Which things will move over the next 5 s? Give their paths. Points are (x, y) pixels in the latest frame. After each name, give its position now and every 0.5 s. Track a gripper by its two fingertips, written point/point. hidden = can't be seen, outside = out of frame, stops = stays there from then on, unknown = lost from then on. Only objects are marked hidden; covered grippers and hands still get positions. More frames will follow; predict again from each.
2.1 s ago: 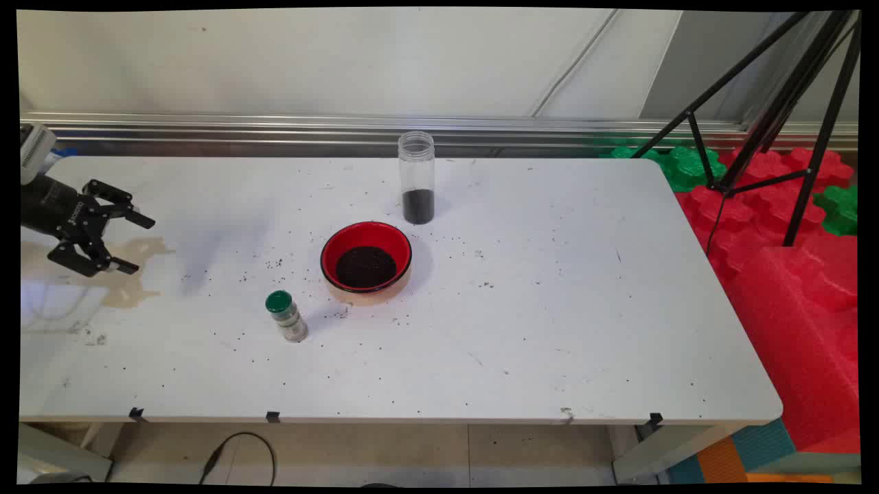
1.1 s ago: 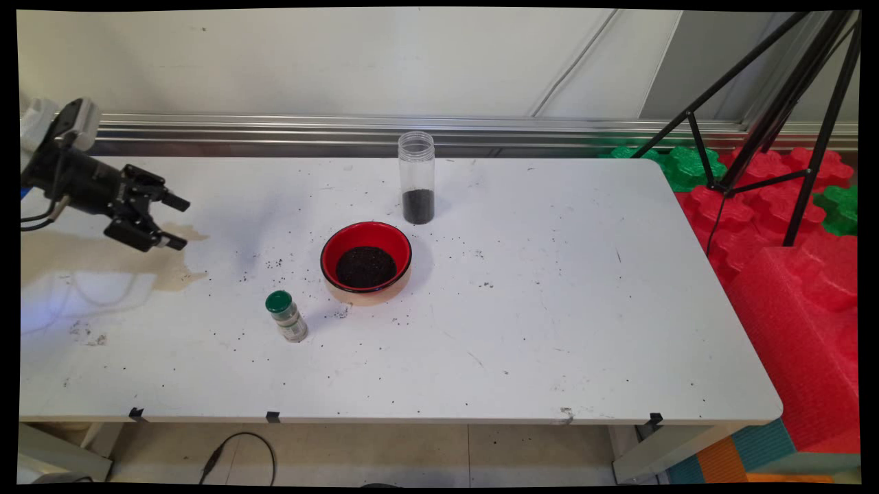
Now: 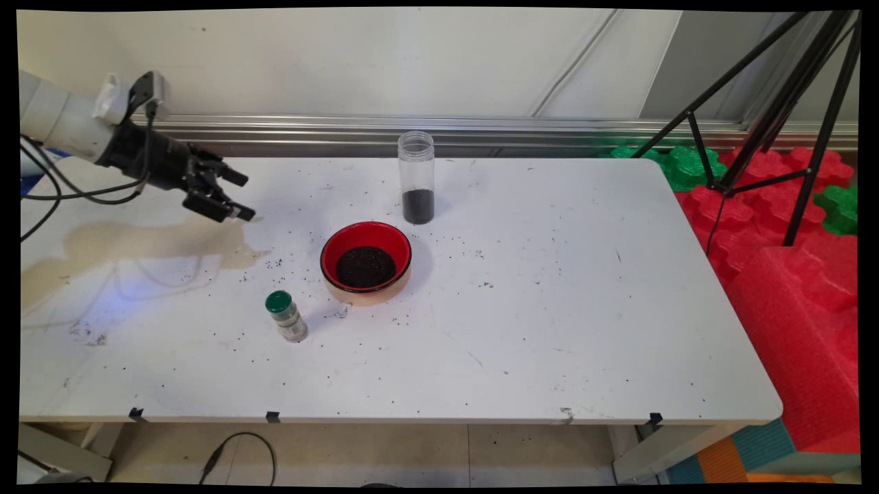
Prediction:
robot gripper: (246, 181)/(253, 217) (277, 171)/(284, 207) (308, 162)/(315, 196) (332, 155)/(338, 190) (356, 149)/(359, 184) (374, 148)/(375, 183) (388, 151)/(386, 188) (398, 155)/(394, 193) (405, 156)/(401, 194) (409, 156)/(405, 193) (414, 155)/(409, 192)

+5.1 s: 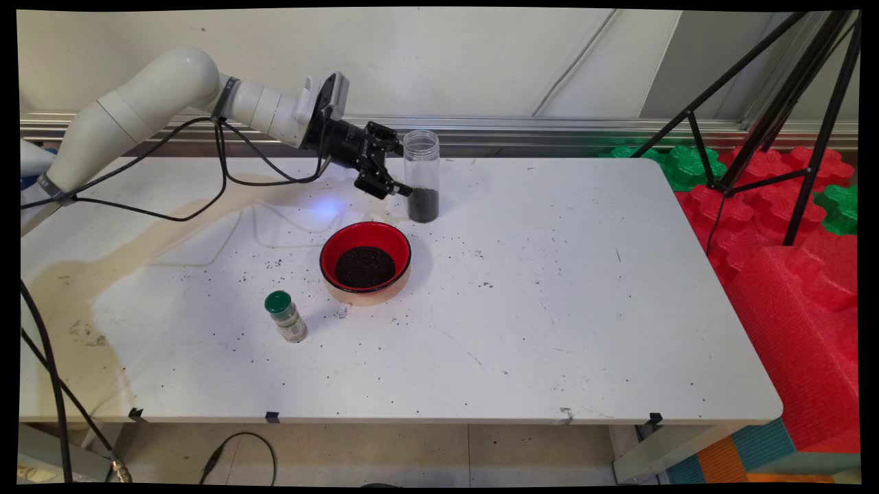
clear plastic bottle with dark grains: (422, 176) (422, 176) (422, 176) (423, 177) (423, 177) (421, 174) (418, 167) (410, 160) (398, 159) (388, 167) (379, 176)
robot gripper: (415, 155)/(411, 192) (419, 152)/(416, 188) (423, 155)/(422, 189) (426, 162)/(427, 186) (427, 163)/(429, 186) (425, 160)/(426, 184) (421, 153)/(423, 178) (413, 143)/(414, 173) (404, 140)/(401, 175) (396, 149)/(392, 184) (389, 160)/(382, 193)

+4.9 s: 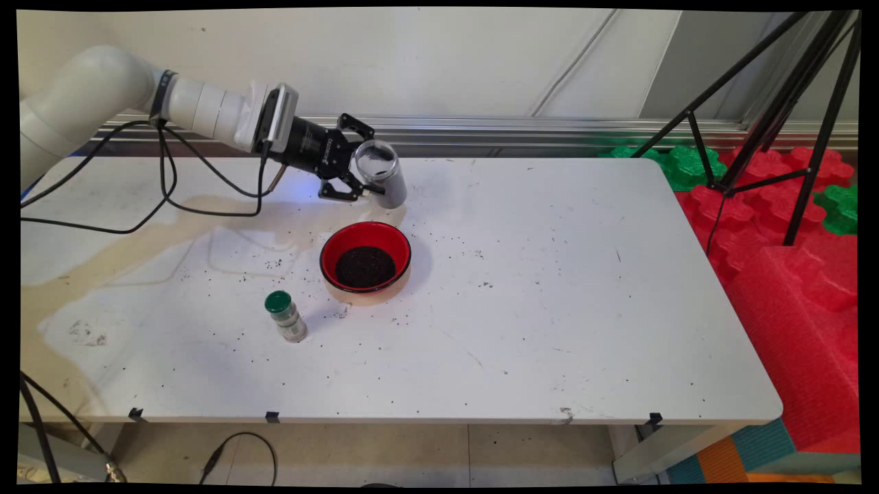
clear plastic bottle with dark grains: (380, 173) (374, 183) (367, 193) (369, 194) (372, 193) (374, 188) (377, 182) (381, 176) (384, 169) (387, 162) (389, 156)
robot gripper: (390, 156)/(385, 191) (386, 168)/(376, 201) (382, 180)/(368, 211) (383, 182)/(369, 211) (385, 183)/(370, 208) (386, 178)/(372, 201) (386, 175)/(374, 196) (388, 171)/(377, 189) (390, 167)/(380, 182) (392, 162)/(383, 175) (393, 157)/(385, 168)

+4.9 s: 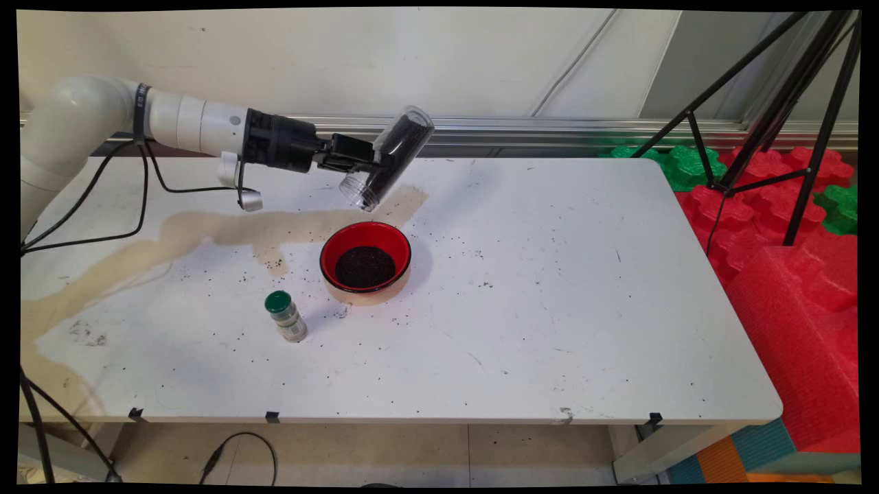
clear plastic bottle with dark grains: (389, 158) (389, 152) (390, 149) (390, 146) (389, 145) stops
robot gripper: (393, 158)/(385, 170) (393, 154)/(385, 164) (393, 152)/(385, 161) (393, 151)/(384, 159) (392, 150)/(384, 157) (391, 150)/(382, 156) stops

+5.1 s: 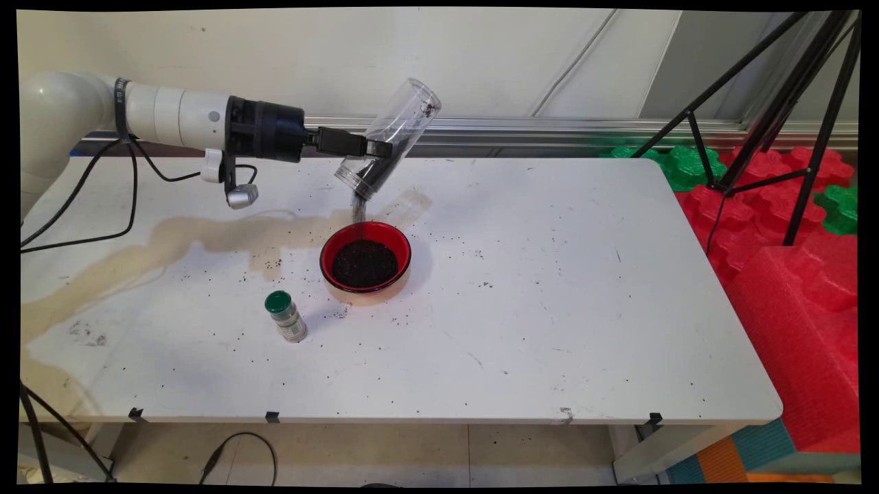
clear plastic bottle with dark grains: (389, 139) (390, 134) (389, 130) (389, 127) (389, 125) (387, 125) (385, 125) (383, 128) (376, 140) (372, 148) (368, 151)
robot gripper: (391, 151)/(385, 150) (393, 148)/(386, 145) (391, 144)/(385, 141) (390, 143)/(385, 138) (390, 141)/(385, 136) (388, 142)/(383, 135) (387, 142)/(382, 134) (384, 146)/(380, 136) (378, 155)/(374, 148) (375, 158)/(369, 156) (375, 154)/(365, 162)

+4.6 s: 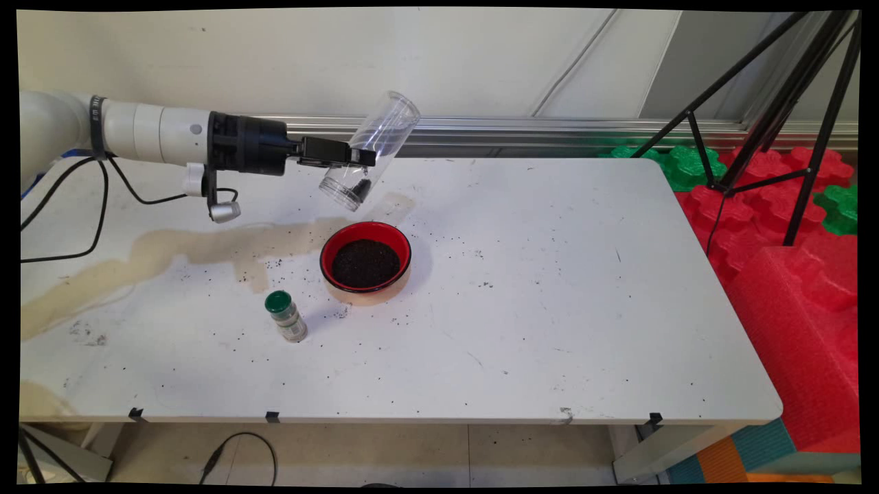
clear plastic bottle with dark grains: (371, 150) (367, 152) (363, 154) (360, 156) (355, 146) (354, 128) (358, 107) (368, 92) (380, 88) (393, 106) (399, 126)
robot gripper: (375, 158)/(368, 158) (374, 154)/(364, 163) (374, 149)/(361, 168) (373, 144)/(357, 173) (372, 129)/(356, 165) (371, 109)/(358, 150) (372, 88)/(366, 131) (376, 73)/(376, 112) (386, 71)/(389, 102) (396, 92)/(402, 116) (402, 112)/(408, 135)

